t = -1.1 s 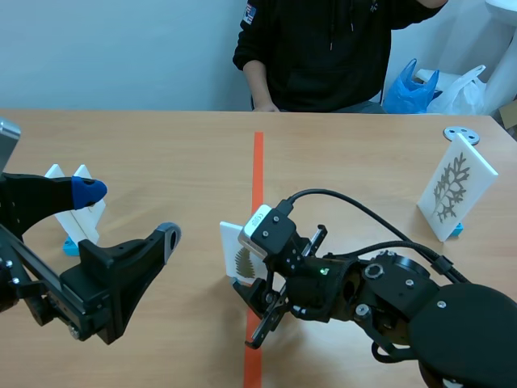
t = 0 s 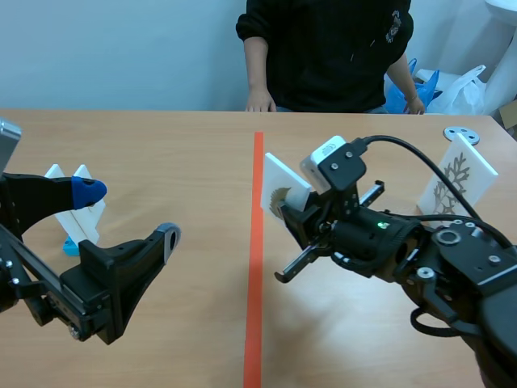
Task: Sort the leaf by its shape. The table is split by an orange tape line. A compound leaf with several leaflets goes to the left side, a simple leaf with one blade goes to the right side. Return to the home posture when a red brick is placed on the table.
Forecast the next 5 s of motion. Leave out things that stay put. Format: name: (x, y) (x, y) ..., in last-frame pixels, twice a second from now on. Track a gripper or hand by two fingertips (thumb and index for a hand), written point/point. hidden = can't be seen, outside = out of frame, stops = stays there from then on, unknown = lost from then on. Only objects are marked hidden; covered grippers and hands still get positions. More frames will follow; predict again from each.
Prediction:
white card with fern-like leaf: (285, 196) (380, 196) (414, 209) (428, 209) (431, 221) stops
red and green brick flower: hidden hidden (429, 116) (468, 101) (391, 119) hidden hidden hidden hidden hidden (292, 126)
hand on the left: (274, 112)/(265, 118) (276, 110)/(265, 116) (275, 111)/(265, 116) (282, 114)/(272, 124) (282, 116)/(273, 126) (305, 117)/(298, 129) (300, 117)/(293, 129) (300, 117)/(292, 129) (301, 117)/(293, 128) (312, 99)/(306, 114) (287, 113)/(305, 140)
hand on the right: (406, 113)/(417, 120) (402, 119)/(410, 128) (422, 112)/(432, 112) (479, 89)/(477, 99) (393, 117)/(399, 126) outside outside outside outside outside outside
robot's right gripper: (281, 209)/(284, 206) (369, 207)/(373, 206) (403, 219)/(407, 218) (418, 218)/(422, 218) (423, 229)/(430, 229) (410, 220)/(440, 220) (442, 163)/(484, 160) (432, 175)/(503, 156) (414, 239)/(483, 207) (412, 229)/(482, 196) (412, 226)/(482, 194)

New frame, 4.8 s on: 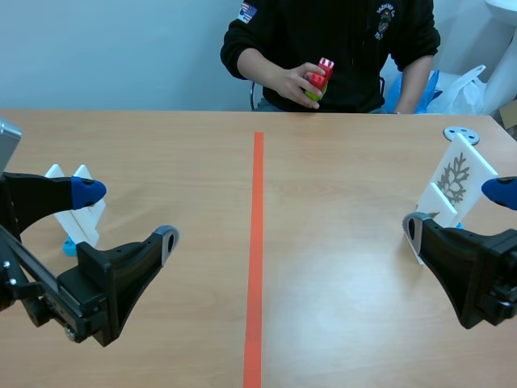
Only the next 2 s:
red and green brick flower: (319, 79) (252, 196) (250, 244) stops
hand on the left: (325, 73)/(322, 95) (230, 175)/(279, 209) (222, 226)/(275, 258) (289, 240)/(186, 234) (280, 110)/(263, 106)

